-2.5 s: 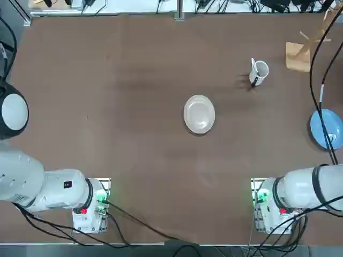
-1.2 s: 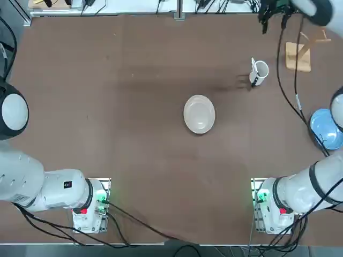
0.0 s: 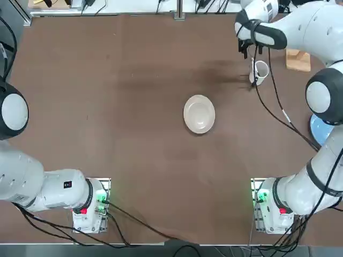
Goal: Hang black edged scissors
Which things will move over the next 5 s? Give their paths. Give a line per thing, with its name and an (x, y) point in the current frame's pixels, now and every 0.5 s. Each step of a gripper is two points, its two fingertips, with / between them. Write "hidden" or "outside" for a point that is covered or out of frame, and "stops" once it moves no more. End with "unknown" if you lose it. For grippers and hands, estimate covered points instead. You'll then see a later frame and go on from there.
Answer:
white-handled scissors with black blades: (255, 68) (255, 68) (255, 68) (255, 68) (255, 68) (255, 69) (257, 68) (259, 65) (264, 56) (273, 41) (289, 29)
right gripper: (245, 58)/(261, 54) (247, 65)/(261, 61) (248, 69)/(260, 65) (249, 70)/(259, 67) (250, 71)/(257, 68) (252, 70)/(256, 69) (253, 69)/(257, 68) (256, 64)/(260, 63) (261, 53)/(264, 52) (270, 38)/(273, 37) (289, 24)/(292, 24)

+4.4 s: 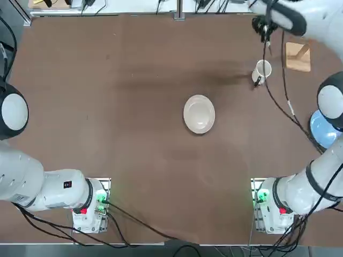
white-handled scissors with black blades: (269, 43) (285, 32) (301, 21) (303, 15) (306, 12) (309, 13) (314, 12) (318, 15) (321, 19) (323, 21) (325, 23)
right gripper: (265, 42)/(269, 41) (284, 28)/(288, 27) (303, 14)/(307, 13) (307, 8)/(311, 8) (311, 4)/(315, 4) (315, 5)/(319, 5) (320, 5)/(324, 5) (323, 7)/(327, 7) (326, 11)/(330, 10) (325, 12)/(332, 15) (323, 11)/(333, 20)

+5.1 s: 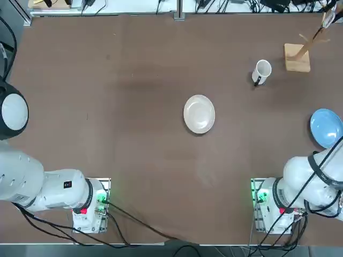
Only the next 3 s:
right gripper: (323, 11)/(334, 21) (324, 4)/(336, 14) outside outside outside outside (297, 15)/(318, 14)

